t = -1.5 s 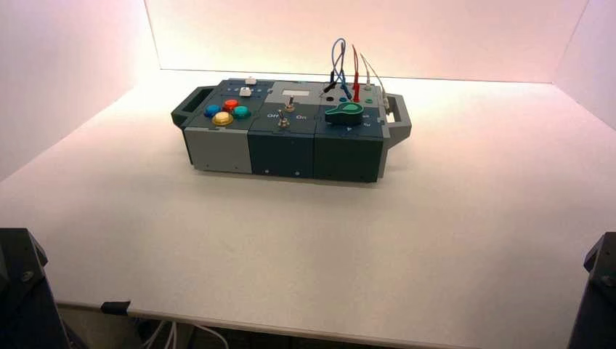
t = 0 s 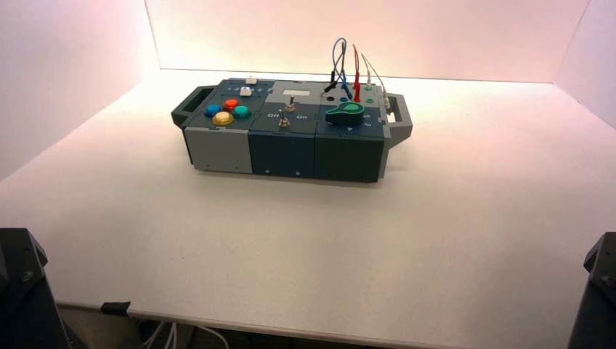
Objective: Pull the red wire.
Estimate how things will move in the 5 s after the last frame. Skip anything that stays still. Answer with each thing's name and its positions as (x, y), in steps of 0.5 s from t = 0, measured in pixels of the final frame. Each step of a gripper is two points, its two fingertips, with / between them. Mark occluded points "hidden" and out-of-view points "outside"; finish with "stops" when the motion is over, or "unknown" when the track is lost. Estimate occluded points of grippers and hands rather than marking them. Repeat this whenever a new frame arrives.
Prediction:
robot's right gripper: outside outside outside (412, 6)/(434, 4) (368, 41)/(412, 35) (353, 63)/(396, 56) (347, 67)/(393, 59) (350, 51)/(397, 44) (333, 67)/(380, 58) (342, 69)/(387, 60) (341, 78)/(381, 69)

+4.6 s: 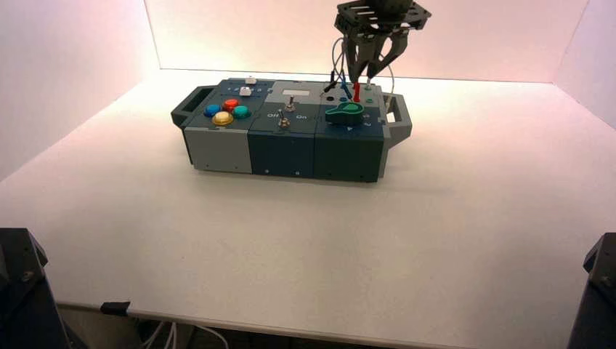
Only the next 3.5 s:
robot's right gripper: (341, 70)/(386, 61) (341, 80)/(381, 71) (351, 88)/(370, 83) (356, 84)/(364, 82) (360, 71)/(369, 69) (366, 69)/(374, 67) (356, 45)/(392, 37) (375, 40)/(412, 31)

